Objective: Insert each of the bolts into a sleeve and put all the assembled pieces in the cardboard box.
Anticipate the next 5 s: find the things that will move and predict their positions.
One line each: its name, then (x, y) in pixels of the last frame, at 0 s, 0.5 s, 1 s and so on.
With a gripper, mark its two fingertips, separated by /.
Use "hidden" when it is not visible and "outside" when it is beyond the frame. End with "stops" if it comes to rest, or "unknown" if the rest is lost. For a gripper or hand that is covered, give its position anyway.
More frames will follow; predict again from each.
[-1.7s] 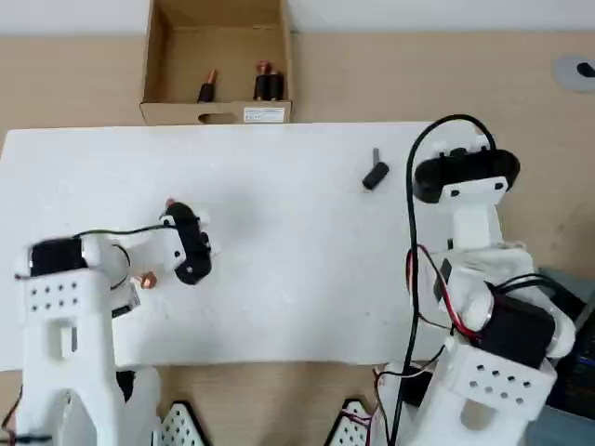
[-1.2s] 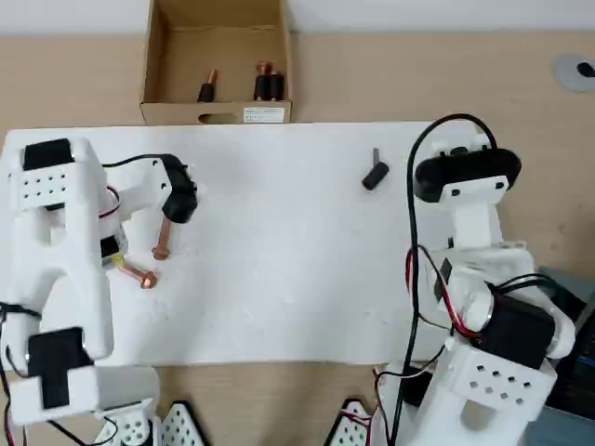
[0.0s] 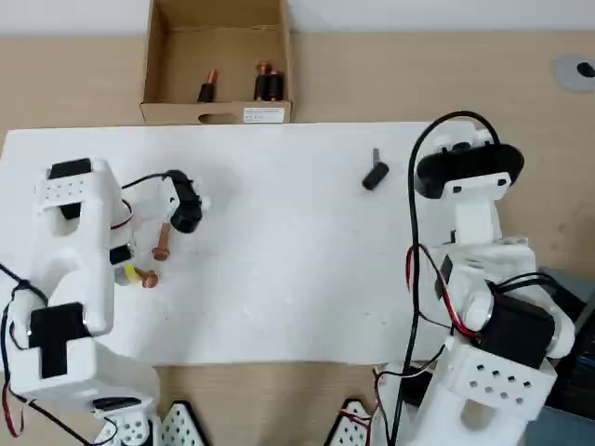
copper bolt: (128, 270) (128, 280) (127, 287) (127, 288) (127, 289) (126, 289) (126, 288) (126, 288) (126, 288) (129, 281) (137, 263)
left gripper: (134, 280)/(130, 255) (140, 293)/(137, 265) (144, 304)/(143, 273) (144, 306)/(142, 275) (143, 306)/(141, 278) (140, 303)/(137, 274) (137, 296)/(132, 256) (127, 306)/(126, 261) (125, 311)/(125, 272) (127, 300)/(127, 273) (130, 268)/(131, 253)

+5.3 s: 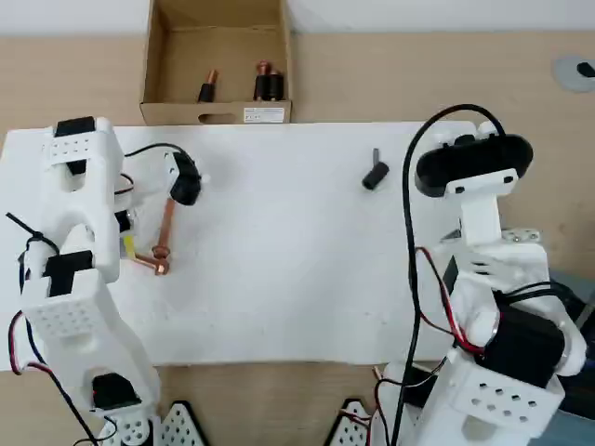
copper bolt: (165, 230) (165, 230) (165, 230) (165, 230) (165, 217) (164, 200) (155, 195) (134, 205) (113, 215) stops
left gripper: (132, 258)/(133, 243) (130, 227)/(126, 214) (167, 199)/(144, 197) (177, 214)/(148, 230) (176, 210)/(151, 224) (173, 202)/(154, 210) (163, 198)/(151, 204) (142, 201)/(138, 212) (121, 204)/(125, 220) (117, 203)/(122, 220) (115, 190)/(117, 222)
right gripper: (462, 227)/(482, 227) (462, 227)/(482, 227) (461, 229)/(481, 229) (463, 227)/(482, 227) (465, 226)/(485, 226) (469, 225)/(489, 225) (471, 224)/(492, 224) (473, 226)/(495, 225) stops

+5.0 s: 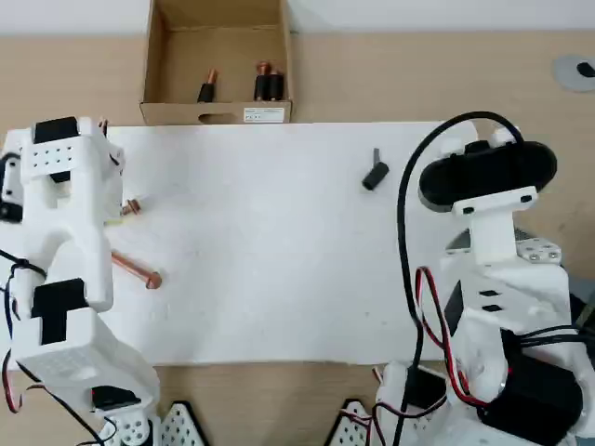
copper bolt: (113, 216) (115, 221) (115, 221) (116, 222) (119, 224) (122, 227) (122, 228) (109, 222) (95, 218) (111, 213) (147, 213)
left gripper: (115, 190)/(117, 222) (130, 132)/(97, 186) (123, 157)/(96, 182) (119, 180)/(97, 181) (127, 195)/(107, 193) (135, 209)/(117, 206) (139, 219)/(123, 213) (128, 204)/(110, 200) (116, 187)/(96, 187) (117, 187)/(100, 191) (141, 192)/(126, 200)
right gripper: (475, 227)/(497, 226) (475, 227)/(497, 226) (475, 227)/(497, 226) (475, 227)/(497, 226) (475, 227)/(497, 226) (474, 227)/(497, 226) (474, 227)/(496, 226) (475, 228)/(498, 227) (477, 230)/(500, 229) (445, 219)/(467, 216) (391, 219)/(414, 213)

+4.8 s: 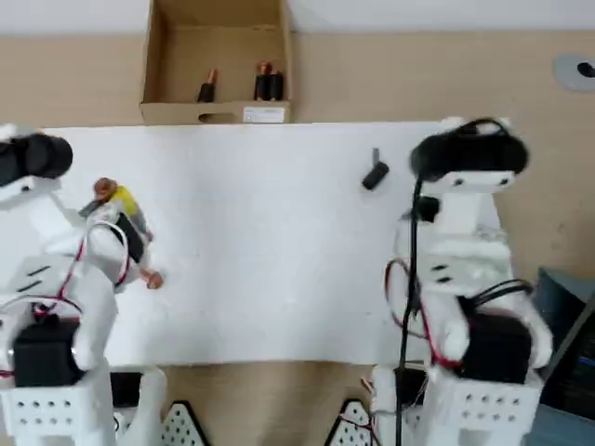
copper bolt: (125, 210) (180, 218) (204, 232) (213, 240) (224, 249) (238, 261) (259, 290) (273, 296) (280, 293) (312, 249) hidden
black sleeve: (428, 210) (360, 229) (302, 268) (277, 286) (272, 287) (271, 286) (271, 291) (273, 293) (278, 291) (311, 248) hidden
left gripper: (119, 189)/(105, 196) (175, 198)/(158, 206) (200, 213)/(180, 221) (210, 221)/(189, 227) (221, 229)/(200, 234) (236, 242)/(215, 246) (258, 276)/(238, 275) (265, 309)/(244, 295) (213, 287)/(197, 278) (149, 258)/(138, 259) (138, 255)/(125, 257)
right gripper: (420, 210)/(443, 206) (347, 232)/(370, 223) (288, 269)/(310, 254) (263, 289)/(285, 271) (258, 290)/(278, 271) (257, 290)/(273, 269) (258, 295)/(272, 273) (258, 295)/(275, 272) (261, 293)/(281, 268) (294, 252)/(316, 236) (281, 190)/(301, 176)

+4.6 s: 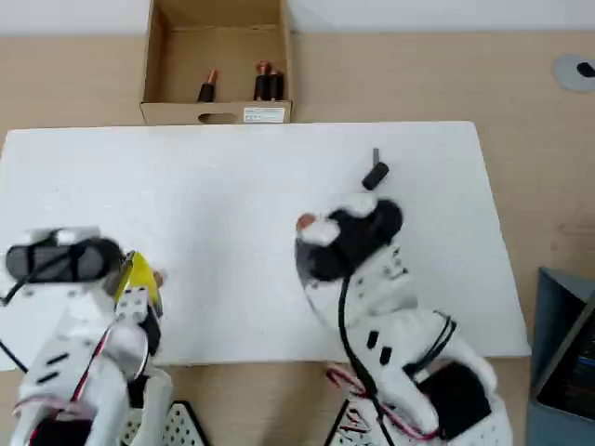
copper bolt: (319, 241) hidden hidden hidden hidden (215, 84) stops
black sleeve: (318, 240) hidden hidden hidden hidden (215, 85) stops
assembled bolt and sleeve: (262, 83) hidden hidden hidden hidden (253, 92) stops
right gripper: (300, 243)/(323, 230) (276, 176)/(296, 163) (252, 109)/(270, 96) (239, 66)/(256, 51) (241, 60)/(263, 39) (244, 54)/(270, 28) (279, 63)/(305, 41) (315, 72)/(340, 54) (353, 99)/(377, 86) (353, 145)/(388, 136) (351, 163)/(390, 161)

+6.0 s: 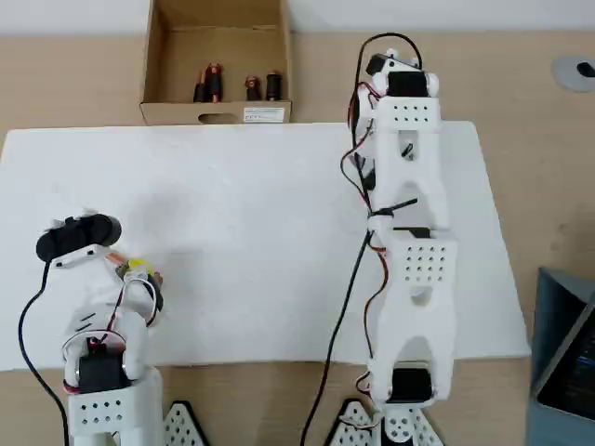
black sleeve: (376, 176) (376, 176) (376, 176) (377, 175) (374, 171) hidden hidden hidden (441, 256) (440, 266) (441, 266)
left gripper: (139, 261)/(121, 259) (139, 261)/(121, 259) (139, 261)/(121, 259) (139, 261)/(121, 259) (139, 261)/(121, 259) (139, 261)/(121, 259) (139, 261)/(121, 259) (133, 253)/(114, 253) (124, 246)/(105, 246) (114, 249)/(97, 243) (110, 258)/(95, 245)
right gripper: (361, 165)/(390, 175) (359, 167)/(388, 178) (360, 169)/(386, 183) (369, 166)/(385, 184) (375, 148)/(389, 165) (401, 117)/(417, 128) (422, 160)/(441, 166) (428, 219)/(449, 224) (428, 259)/(451, 264) (426, 266)/(450, 272) (427, 265)/(451, 271)

